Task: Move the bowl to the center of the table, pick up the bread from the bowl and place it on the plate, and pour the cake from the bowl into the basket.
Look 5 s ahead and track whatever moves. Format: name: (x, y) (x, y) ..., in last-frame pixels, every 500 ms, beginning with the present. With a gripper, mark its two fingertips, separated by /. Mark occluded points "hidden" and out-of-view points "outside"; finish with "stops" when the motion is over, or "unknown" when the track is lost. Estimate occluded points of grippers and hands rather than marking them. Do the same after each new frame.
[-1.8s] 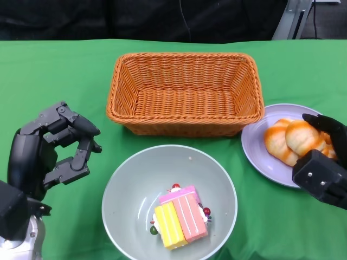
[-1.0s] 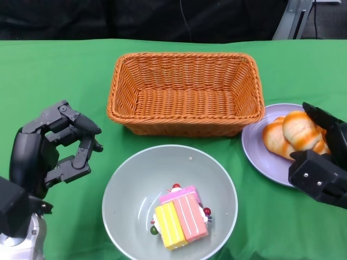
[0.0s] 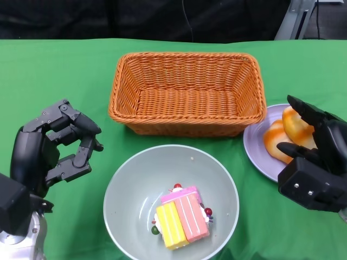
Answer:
left gripper: (89, 135)/(101, 131) (89, 135)/(101, 131) (89, 135)/(101, 130) (89, 135)/(101, 130) (89, 134)/(100, 129) (91, 139)/(101, 134) (104, 188)/(124, 134) (96, 229)/(131, 175) (106, 254)/(150, 219) (110, 259)/(149, 237) (116, 259)/(154, 243)
right gripper: (277, 146)/(287, 97) (277, 148)/(287, 100) (268, 148)/(275, 96) (268, 153)/(273, 100) (277, 164)/(275, 127) (293, 165)/(290, 156) (296, 160)/(294, 154) (298, 158)/(296, 149) (297, 154)/(298, 143) (293, 157)/(294, 144) (292, 157)/(293, 145)

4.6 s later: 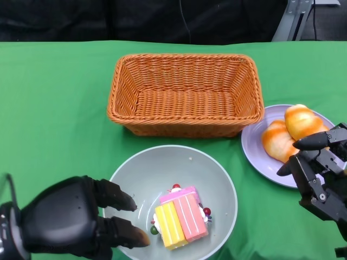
pale gray-green bowl: (170, 205) (171, 204) (172, 204) (173, 200) (172, 193) (172, 186) (177, 168) (188, 134) (197, 95) (202, 53) (205, 31)
yellow and pink cake slice: (181, 222) (181, 225) (181, 229) (181, 227) (181, 218) (182, 208) (184, 187) (189, 149) (185, 102) (176, 55) (178, 37)
pink and brown cake slice: (182, 206) (184, 205) (186, 204) (188, 201) (190, 195) (192, 188) (198, 171) (209, 136) (209, 101) (198, 81) hidden
left gripper: (111, 259)/(149, 241) (117, 259)/(155, 243) (124, 259)/(161, 245) (130, 257)/(165, 243) (136, 251)/(162, 235) (141, 244)/(160, 226) (150, 228)/(160, 206) (161, 198)/(164, 169) (173, 162)/(169, 126) (184, 119)/(179, 77) (192, 87)/(185, 48)
right gripper: (292, 157)/(293, 145) (292, 157)/(293, 145) (293, 157)/(293, 145) (292, 158)/(292, 147) (291, 160)/(288, 150) (289, 163)/(285, 153) (285, 167)/(280, 159) (276, 175)/(271, 167) (268, 181)/(263, 175) (261, 187)/(256, 181) (255, 192)/(249, 186)

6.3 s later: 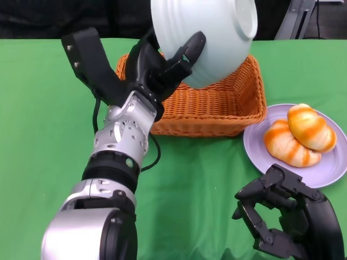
pale gray-green bowl: (203, 23) (201, 27) (200, 31) (208, 34) (222, 36) (217, 62) (178, 125) (156, 194) (139, 199) (148, 196) (164, 195)
left gripper: (203, 34)/(171, 24) (198, 24)/(173, 29) (193, 14)/(175, 33) (192, 38)/(183, 45) (193, 84)/(194, 61) (177, 130)/(185, 100) (138, 185)/(147, 176) (112, 248)/(121, 240) (108, 254)/(116, 246) (120, 253)/(138, 230) (134, 254)/(164, 213)
right gripper: (240, 202)/(235, 197) (240, 202)/(235, 197) (240, 203)/(235, 198) (241, 203)/(236, 198) (243, 203)/(238, 197) (248, 199)/(243, 193) (255, 189)/(249, 184) (257, 185)/(253, 180) (255, 187)/(249, 182) (253, 189)/(247, 184) (252, 191)/(246, 186)

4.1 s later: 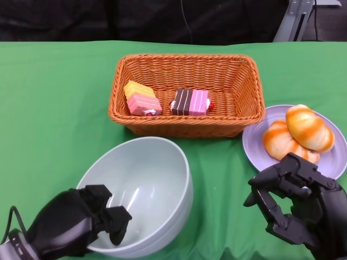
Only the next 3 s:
pale gray-green bowl: (136, 197) (152, 196) (167, 194) stops
left gripper: (108, 253)/(116, 244) (123, 253)/(143, 227) (137, 254)/(170, 210) (128, 255)/(157, 175) (122, 185)/(135, 164) (120, 177)/(127, 180) (119, 190)/(123, 200)
right gripper: (254, 188)/(248, 183) (253, 190)/(247, 184) (252, 191)/(246, 186) (252, 193)/(246, 188) (259, 196)/(253, 190) (261, 199)/(256, 193) (262, 202)/(256, 197)

